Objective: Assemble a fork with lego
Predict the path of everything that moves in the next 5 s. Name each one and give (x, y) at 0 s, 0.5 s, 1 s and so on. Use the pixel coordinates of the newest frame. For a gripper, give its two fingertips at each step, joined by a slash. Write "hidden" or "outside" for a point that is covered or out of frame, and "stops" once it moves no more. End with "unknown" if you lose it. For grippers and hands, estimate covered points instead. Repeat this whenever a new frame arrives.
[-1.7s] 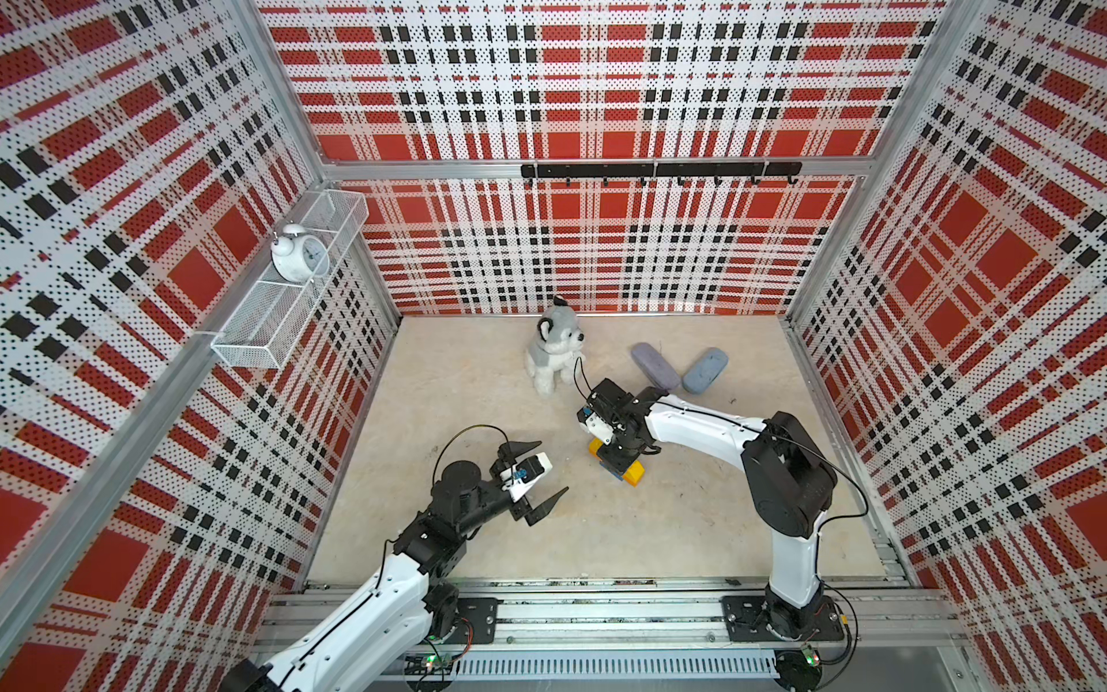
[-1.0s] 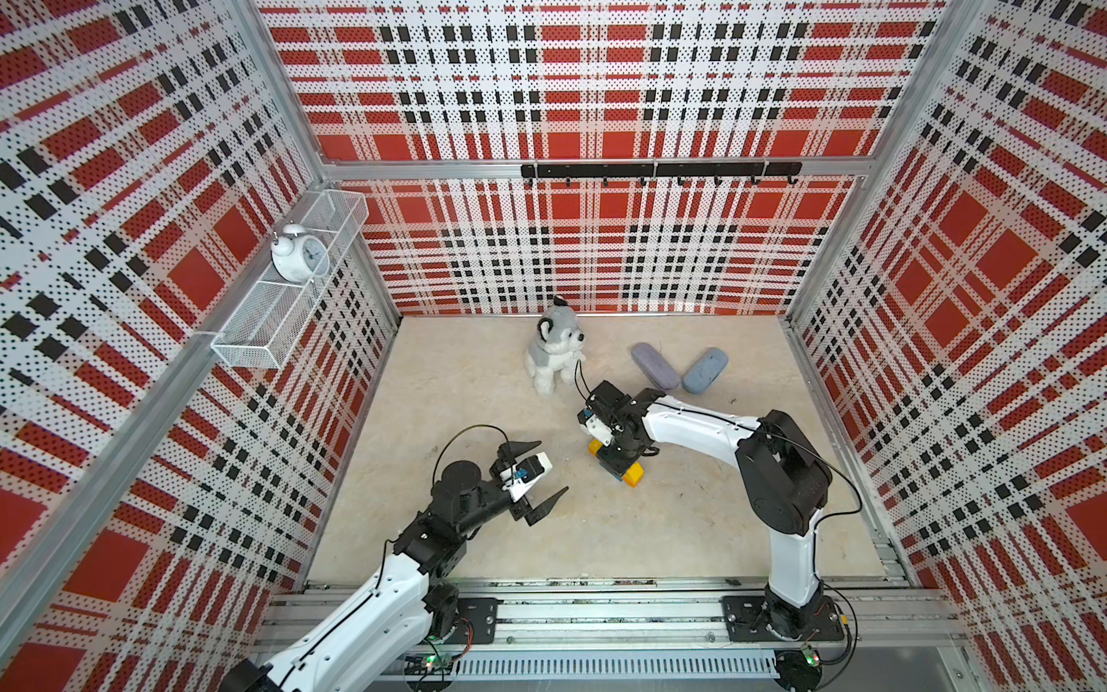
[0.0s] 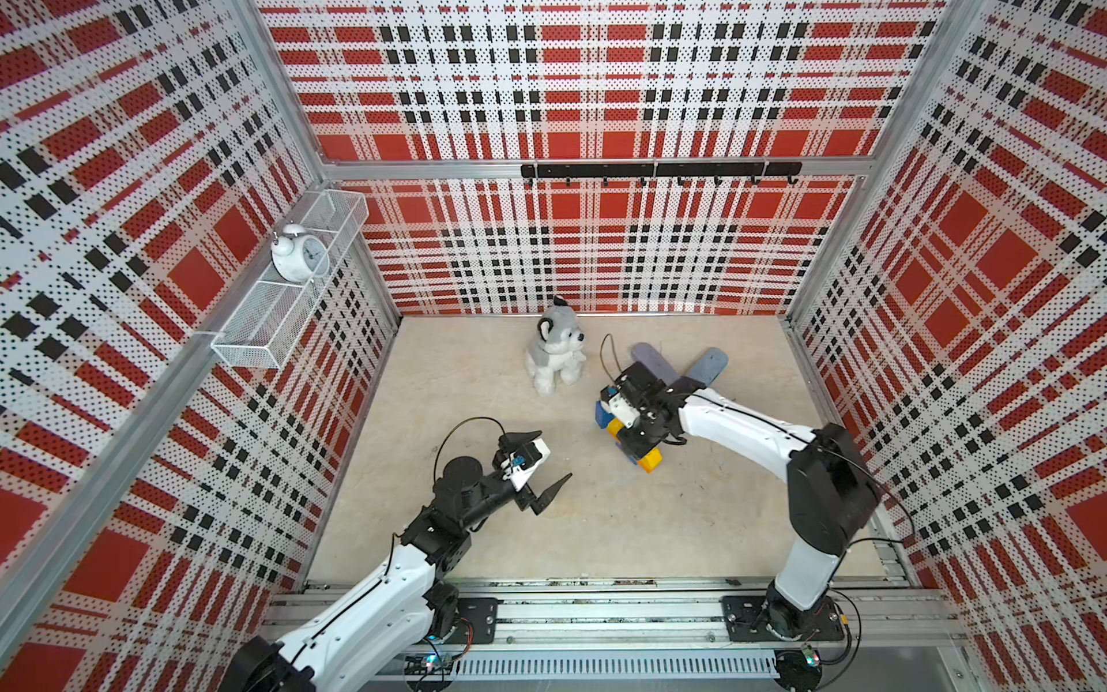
orange and yellow lego fork head: (635, 446) (676, 432) (699, 427) (699, 427) (699, 427) (702, 426) (691, 426) (656, 422) (626, 438) (621, 443) (619, 445)
blue lego handle: (604, 413) (604, 413) (604, 413) (605, 415) (606, 434) (616, 457) stops
robot's left gripper: (541, 434)/(570, 475) (572, 400)/(597, 430) (596, 388)/(612, 412) (607, 401)/(613, 412) (604, 421)/(613, 431) (609, 443)/(621, 453) (609, 440)/(632, 462) (540, 400)/(578, 430) (516, 435)/(555, 463) stops
robot's right gripper: (627, 449)/(638, 439) (686, 420)/(700, 416) (688, 429)/(702, 426) (689, 428)/(703, 425) (689, 428)/(703, 425) (689, 428)/(703, 424) (685, 427)/(699, 423) (641, 427)/(653, 419) (618, 442)/(629, 432) (612, 448)/(623, 437) (610, 449)/(621, 438)

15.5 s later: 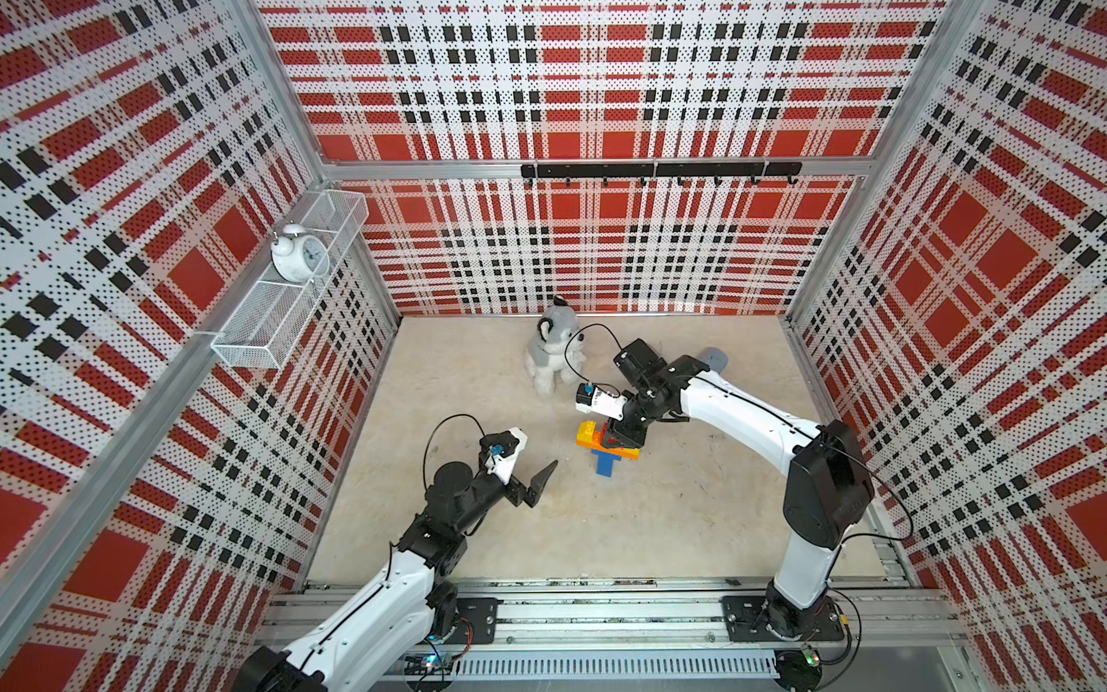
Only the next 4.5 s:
orange and yellow lego fork head: (609, 441) (611, 439) (638, 422) (642, 438) (641, 443) (645, 451) stops
robot's left gripper: (520, 432)/(555, 462) (520, 432)/(555, 463) (521, 430)/(555, 460) (520, 430)/(555, 460) (520, 430)/(555, 460) (520, 430)/(555, 460) (475, 415)/(521, 427) (414, 430)/(461, 416) (426, 418)/(472, 411) (413, 409)/(457, 397)
robot's right gripper: (604, 446)/(608, 433) (607, 442)/(611, 430) (635, 419)/(643, 414) (641, 432)/(648, 434) (637, 436)/(647, 441) (644, 443)/(663, 452) (693, 404)/(728, 411) (733, 409)/(776, 416) (724, 403)/(767, 405) (724, 400)/(767, 401)

